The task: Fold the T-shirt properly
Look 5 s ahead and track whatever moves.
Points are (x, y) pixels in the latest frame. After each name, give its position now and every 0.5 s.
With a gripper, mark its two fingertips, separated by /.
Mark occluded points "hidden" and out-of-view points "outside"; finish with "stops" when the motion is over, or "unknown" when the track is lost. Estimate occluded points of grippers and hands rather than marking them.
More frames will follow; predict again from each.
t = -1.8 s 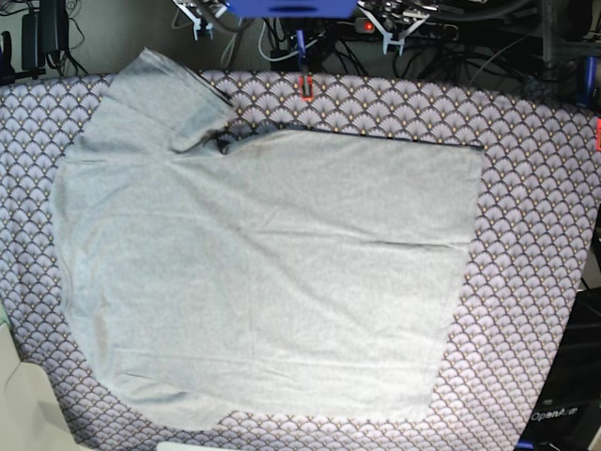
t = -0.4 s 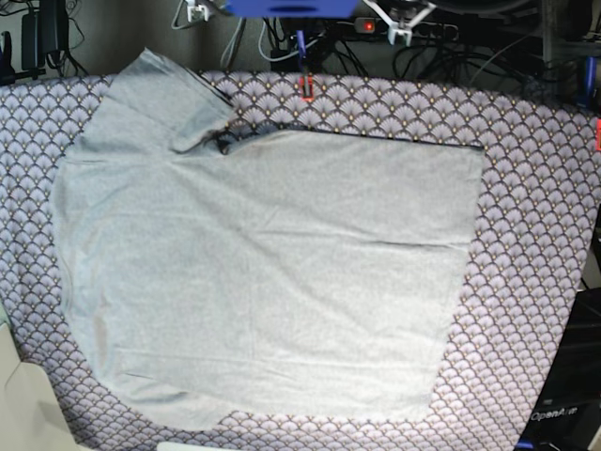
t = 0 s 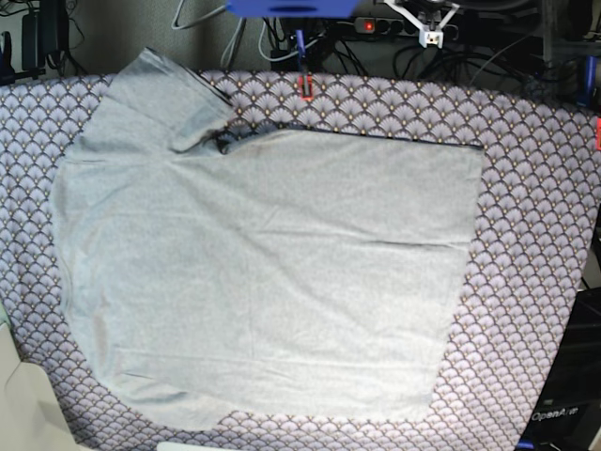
robot's left gripper: (405, 23)/(405, 23) (416, 3)/(416, 3) outside (463, 35)/(463, 35) (476, 108)/(476, 108) (471, 130)/(471, 130) (482, 139)/(480, 139) (495, 138)/(465, 138) (501, 148)/(469, 153) (487, 155)/(460, 159) (462, 163)/(460, 164)
robot's right gripper: outside outside outside (117, 34)/(114, 34) (120, 79)/(118, 80) (143, 95)/(139, 95) (149, 109)/(134, 111) (150, 109)/(134, 112) (149, 109)/(134, 112) (149, 109)/(134, 112) (125, 112)/(109, 114)

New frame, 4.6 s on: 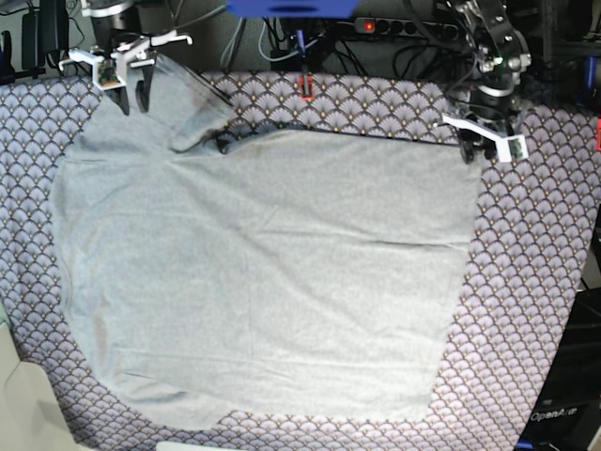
grey T-shirt: (254, 260) (254, 260) (254, 260) (254, 260) (254, 261) (252, 270) (251, 298) (251, 308) (252, 317) (251, 325) (251, 325)
robot's left gripper: (481, 158)/(462, 161) (462, 164)/(461, 165) (465, 162)/(463, 163) (468, 163)/(466, 163) (468, 163)/(466, 163) (476, 185)/(474, 185) (481, 235)/(480, 236) (467, 283)/(466, 284) (457, 317)/(455, 317) (462, 332)/(460, 333) (457, 336)/(456, 336)
robot's right gripper: (149, 109)/(134, 112) (114, 119)/(99, 120) (123, 115)/(101, 115) (117, 112)/(98, 110) (127, 115)/(125, 115) (107, 152)/(105, 152) (76, 237)/(75, 238) (91, 287)/(89, 287) (112, 307)/(110, 307) (98, 318)/(96, 318) (107, 318)/(106, 318)

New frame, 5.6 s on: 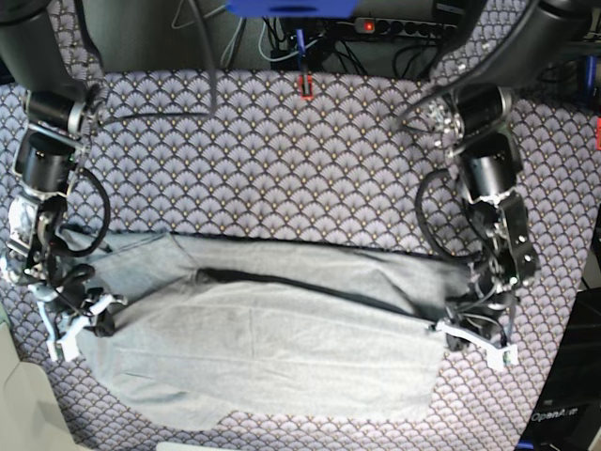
robot's left gripper: (452, 348)/(451, 348) (452, 347)/(451, 347) (465, 315)/(440, 322) (459, 257)/(433, 260) (484, 257)/(460, 265) (469, 270)/(447, 277) (462, 272)/(442, 278) (455, 273)/(453, 273) (455, 272)/(454, 272) (455, 271)/(454, 272) (468, 268)/(467, 269)
robot's right gripper: (113, 332)/(112, 332) (115, 331)/(113, 332) (120, 310)/(99, 310) (84, 244)/(65, 241) (84, 242)/(65, 239) (80, 240)/(61, 237) (80, 241)/(61, 238) (72, 258)/(52, 255) (75, 245)/(55, 242) (73, 231)/(71, 231) (62, 217)/(60, 217)

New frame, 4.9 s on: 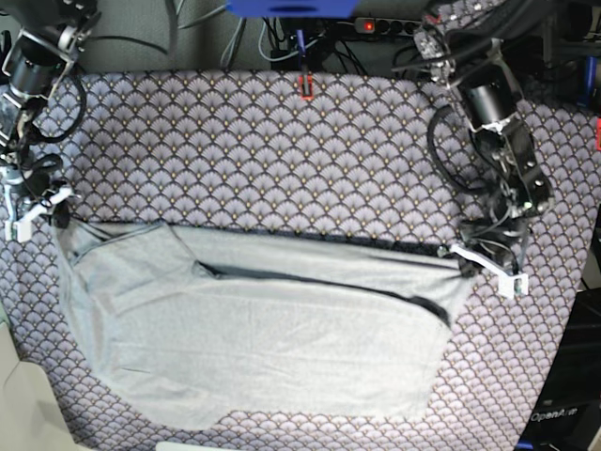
grey T-shirt: (249, 322) (248, 289) (245, 239) (245, 210) (244, 199) (241, 200) (241, 212) (241, 205) stops
robot's left gripper: (467, 274)/(465, 274) (476, 232)/(474, 232) (486, 177)/(485, 177) (499, 131)/(497, 131) (493, 119)/(492, 119) (475, 133)/(474, 133) (498, 164)/(496, 164) (483, 141)/(482, 141) (498, 132)/(482, 130) (505, 143)/(488, 141) (517, 165)/(489, 162)
robot's right gripper: (66, 222)/(63, 222) (57, 181)/(54, 180) (43, 130)/(41, 129) (35, 101)/(32, 101) (37, 102)/(34, 101) (37, 113)/(32, 112) (38, 132)/(34, 132) (50, 114)/(47, 114) (50, 107)/(37, 105) (37, 103)/(24, 101) (30, 99)/(17, 97)

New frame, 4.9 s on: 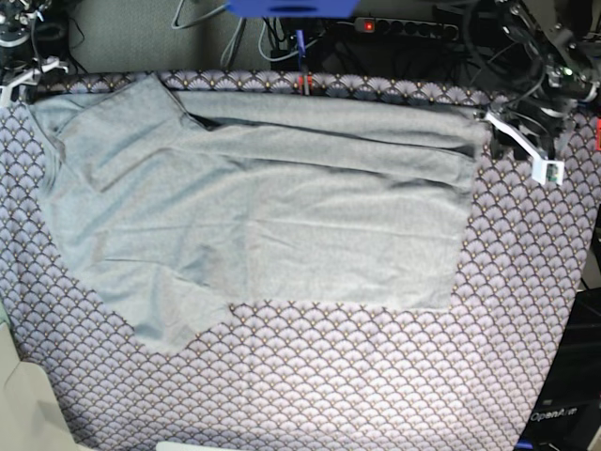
grey T-shirt: (244, 202) (244, 202) (244, 202) (244, 202) (244, 202) (244, 202) (244, 202) (244, 202) (244, 202) (244, 197) (245, 175)
robot's left gripper: (512, 158)/(492, 156) (529, 220)/(490, 217) (486, 301)/(449, 298) (444, 311)/(409, 309) (446, 308)/(411, 306) (447, 306)/(413, 304) (454, 301)/(421, 306) (441, 305)/(409, 312) (425, 300)/(424, 300) (446, 294)/(445, 294) (459, 246)/(458, 246)
robot's right gripper: (32, 100)/(19, 98) outside (40, 266)/(26, 265) (73, 283)/(60, 283) (97, 280)/(73, 281) (96, 272)/(79, 273) (96, 268)/(93, 269) (95, 268)/(92, 268) (93, 266)/(91, 266) (71, 255)/(68, 255) (66, 221)/(64, 222)

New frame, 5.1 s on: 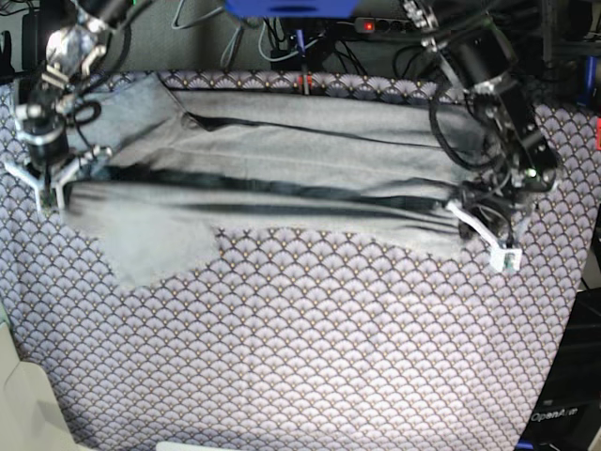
grey T-shirt: (246, 170) (247, 161) (249, 157) stops
robot's left gripper: (462, 237)/(461, 237) (460, 208)/(460, 208) (476, 196)/(476, 196) (474, 196)/(473, 196) (489, 186)/(464, 186) (485, 176)/(460, 172) (515, 165)/(480, 164) stops
robot's right gripper: (67, 207)/(64, 208) (70, 160)/(67, 161) (72, 145)/(69, 145) (74, 134)/(71, 135) (47, 129)/(36, 130) (24, 146)/(13, 147) (57, 205)/(46, 207) (105, 220)/(81, 226) (129, 213)/(105, 220) (125, 219)/(117, 221) (121, 214)/(119, 214)

